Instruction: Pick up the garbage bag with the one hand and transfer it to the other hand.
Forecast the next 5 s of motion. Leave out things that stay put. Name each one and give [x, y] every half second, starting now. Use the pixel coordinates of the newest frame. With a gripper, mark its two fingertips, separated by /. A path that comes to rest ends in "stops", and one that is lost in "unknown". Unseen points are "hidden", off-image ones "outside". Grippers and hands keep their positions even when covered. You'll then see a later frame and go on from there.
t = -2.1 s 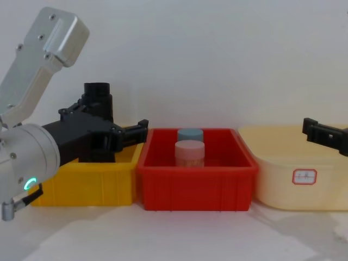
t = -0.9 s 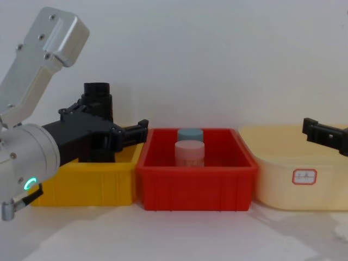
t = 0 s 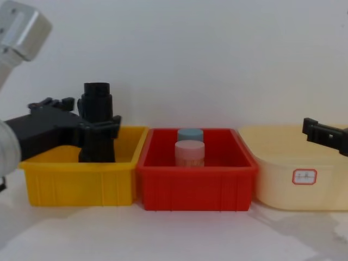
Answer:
black garbage bag roll: [97, 143] [97, 143] [97, 143] [97, 143] [97, 143] [96, 142] [94, 136] [98, 79] [126, 48] [157, 48] [186, 54]
robot's left gripper: [74, 101]/[118, 120] [53, 102]/[93, 122] [62, 107]/[100, 126] [71, 110]/[107, 128] [81, 108]/[115, 125] [91, 109]/[114, 120] [94, 105]/[112, 114] [98, 46]/[114, 53] [121, 3]/[135, 7] [164, 8]/[178, 10] [195, 16]/[211, 18]
robot's right gripper: [305, 124]/outside [305, 124]/outside [305, 124]/outside [305, 124]/outside [305, 124]/outside [305, 124]/outside [304, 125]/outside [296, 108]/[340, 98] [275, 111]/[311, 95] [264, 126]/[299, 107] [258, 130]/[296, 109]

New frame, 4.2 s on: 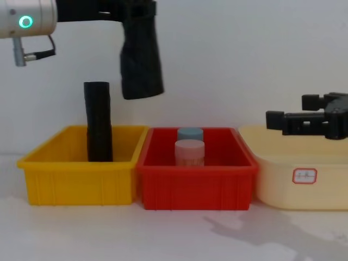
black garbage bag roll: [140, 44] [169, 50] [198, 56] [227, 63] [242, 65] [248, 66] [248, 65] [246, 62] [238, 59] [231, 57] [233, 56]
robot's left gripper: [137, 2]/[151, 6] [178, 12]/[192, 14] [206, 17]/[222, 18] [226, 21]/[244, 22] [242, 25]/[261, 25] [249, 25]/[268, 24] [252, 24]/[271, 24] [244, 25]/[263, 24] [210, 23]/[227, 22] [186, 19]/[218, 17] [178, 19]/[220, 16]
robot's right gripper: [268, 118]/[302, 101] [264, 129]/[300, 108] [250, 129]/[289, 109] [230, 121]/[270, 102] [216, 113]/[255, 96] [211, 107]/[244, 95] [216, 104]/[236, 96] [227, 102]/[247, 94] [239, 93]/[259, 85] [232, 91]/[252, 84] [230, 89]/[249, 82]

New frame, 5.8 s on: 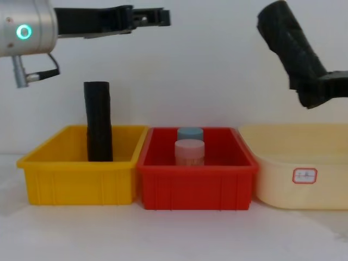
black garbage bag roll: [294, 54] [310, 164] [301, 164] stops
robot's left gripper: [130, 23]/[168, 16] [93, 42]/[130, 37] [82, 47]/[119, 43] [79, 48]/[115, 44] stops
robot's right gripper: [290, 82]/[310, 77] [316, 83]/[343, 76] [319, 85]/outside [291, 96]/[325, 84] [238, 112]/[267, 99] [214, 127]/[241, 113] [198, 139]/[224, 124] [183, 142]/[210, 128] [182, 148]/[209, 135] [178, 154]/[205, 142] [177, 156]/[198, 147]

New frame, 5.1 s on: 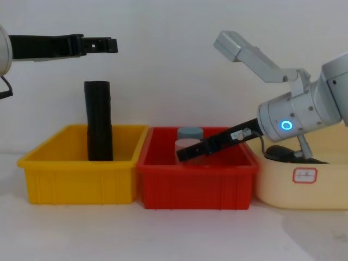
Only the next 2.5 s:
pink-lidded toothpick jar: [190, 163] [196, 144] [233, 75] [245, 106] [257, 136] [267, 160]
robot's right gripper: [178, 156]/[196, 147] [186, 135]/[204, 129] [223, 64]/[242, 64] [279, 23]/[308, 26] [289, 14]/[323, 18] [275, 39]/[312, 37]

